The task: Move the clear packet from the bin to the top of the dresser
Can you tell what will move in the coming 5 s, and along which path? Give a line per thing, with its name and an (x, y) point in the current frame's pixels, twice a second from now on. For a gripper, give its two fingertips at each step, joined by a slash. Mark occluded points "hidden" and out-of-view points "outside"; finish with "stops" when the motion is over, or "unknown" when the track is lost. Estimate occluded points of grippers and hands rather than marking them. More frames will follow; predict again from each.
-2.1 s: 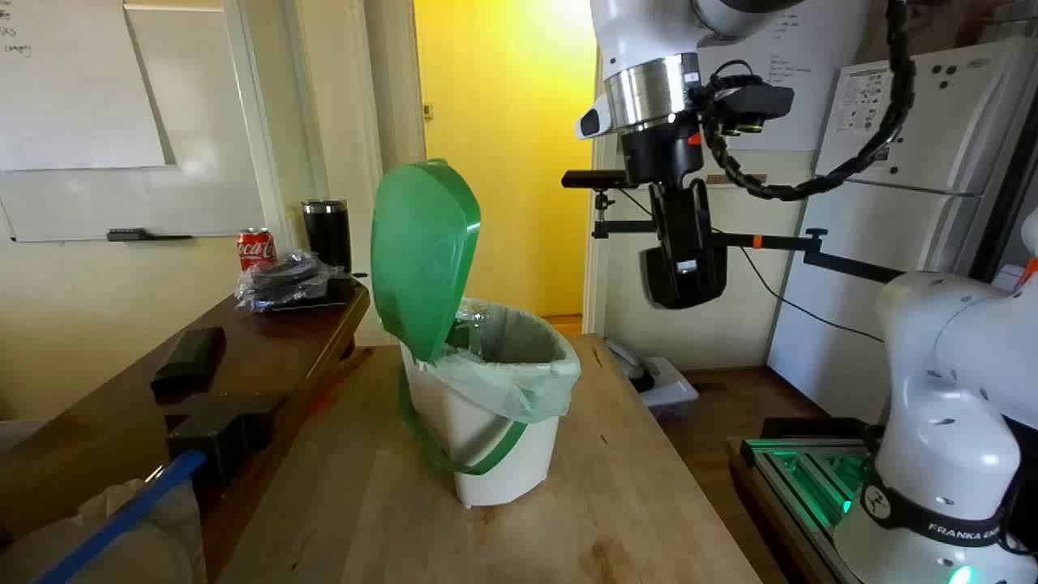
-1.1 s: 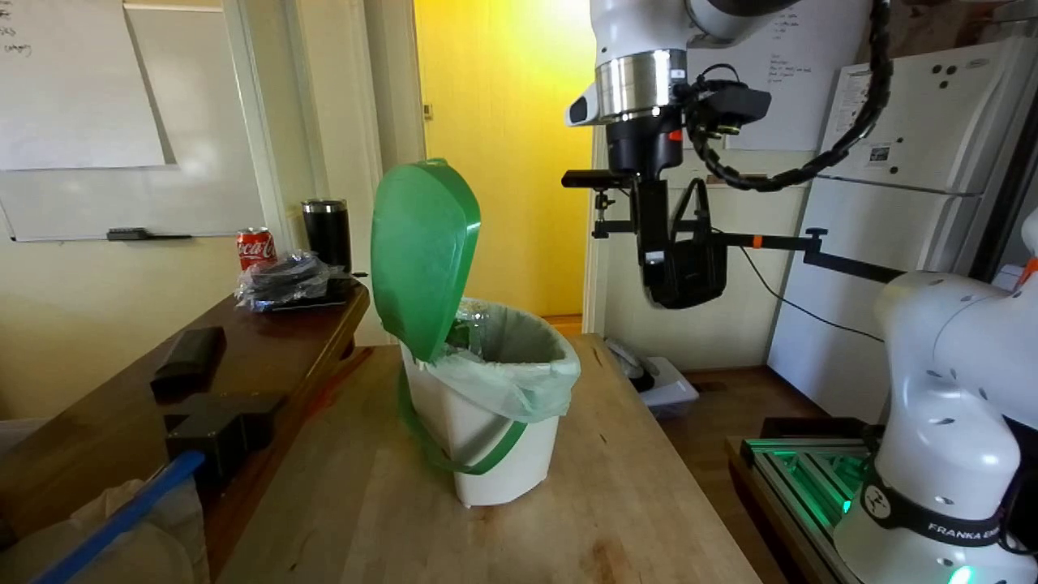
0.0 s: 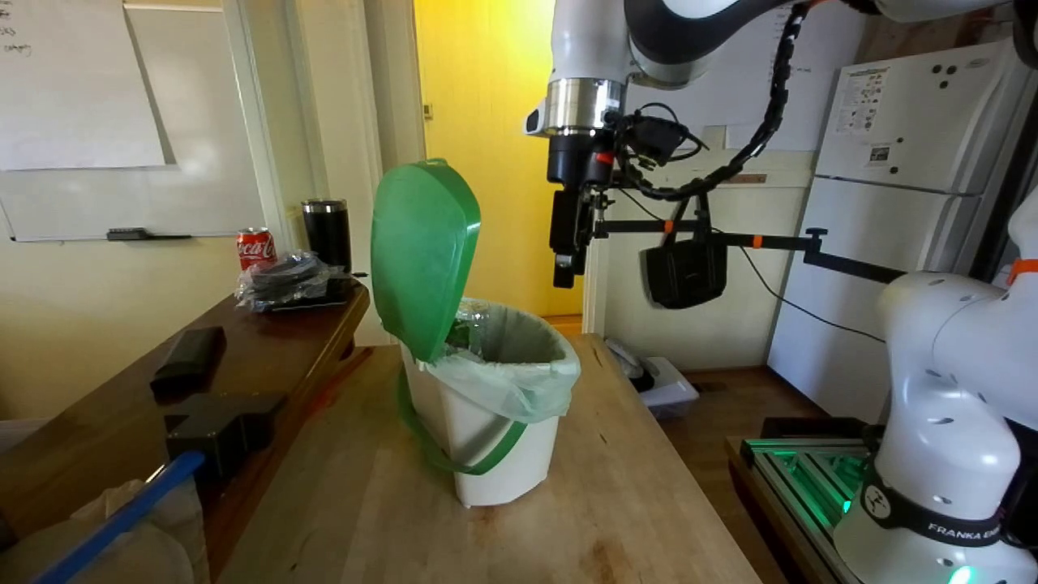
purple and green snack packet: (461, 389) (461, 389) (461, 389) (461, 389) (461, 389) (461, 389) (461, 389) (461, 387) (464, 367) (474, 329) (489, 285)
gripper: (575, 275)/(564, 288) (547, 277)/(525, 288) (513, 291)/(485, 303) (499, 308)/(469, 321) (485, 322)/(453, 333) (473, 341)/(451, 351) (462, 351)/(455, 354) (459, 348)/(456, 350) (464, 330)/(461, 331) (483, 291)/(481, 292) (498, 247)/(496, 248)

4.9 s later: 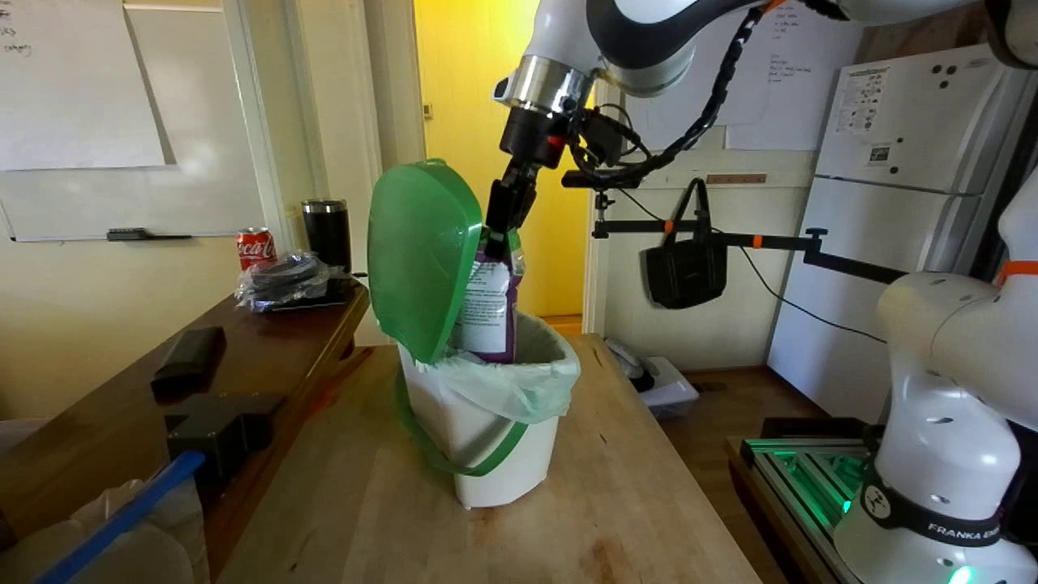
purple and green snack packet: (487, 295) (496, 254) (515, 205) (541, 200) (549, 239) (555, 276) (535, 302) (534, 325) (536, 328) stops
gripper: (495, 259)/(493, 259) (506, 213)/(505, 213) (529, 163)/(527, 162) (556, 165)/(554, 164) (569, 204)/(566, 202) (565, 245)/(562, 245) (543, 272)/(539, 272) (539, 295)/(535, 296) (547, 296)/(533, 299) (551, 283)/(519, 288) (550, 259)/(517, 262)

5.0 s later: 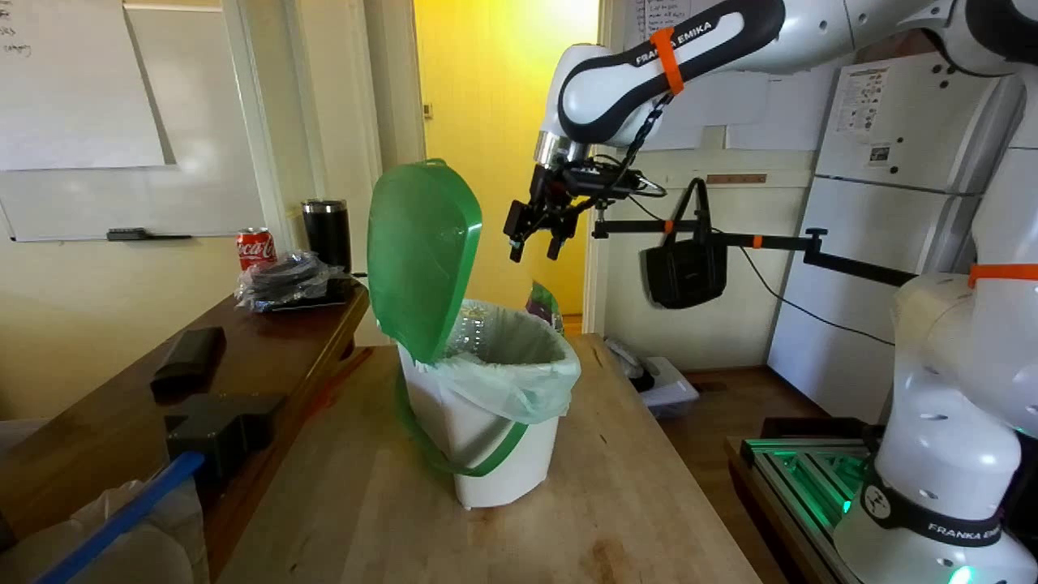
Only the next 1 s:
gripper: (550, 259)/(517, 262) (576, 240)/(551, 243) (592, 233)/(576, 240)

